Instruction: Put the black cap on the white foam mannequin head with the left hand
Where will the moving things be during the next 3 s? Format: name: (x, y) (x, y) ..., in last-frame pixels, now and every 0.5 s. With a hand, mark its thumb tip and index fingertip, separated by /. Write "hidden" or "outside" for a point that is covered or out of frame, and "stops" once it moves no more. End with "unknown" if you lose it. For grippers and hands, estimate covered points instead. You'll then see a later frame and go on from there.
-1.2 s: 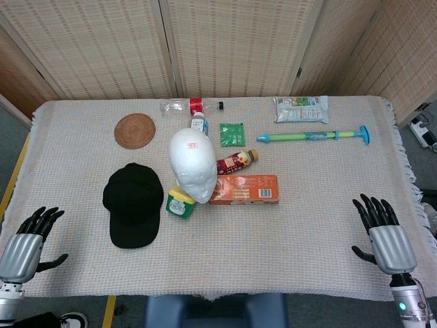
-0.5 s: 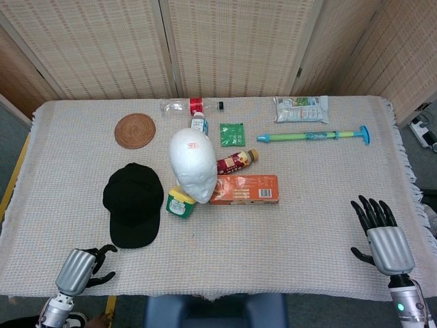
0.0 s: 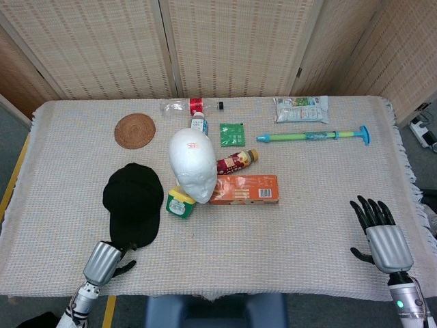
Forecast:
black cap: (133, 204) (134, 202) (130, 193) (142, 156) (160, 115) (193, 157) (194, 172)
left hand: (135, 262)/(135, 248) (133, 247)/(133, 235) (122, 228)/(121, 220) (128, 192)/(125, 184) (141, 151)/(135, 145) (178, 194)/(178, 188) (149, 214)/(149, 189)

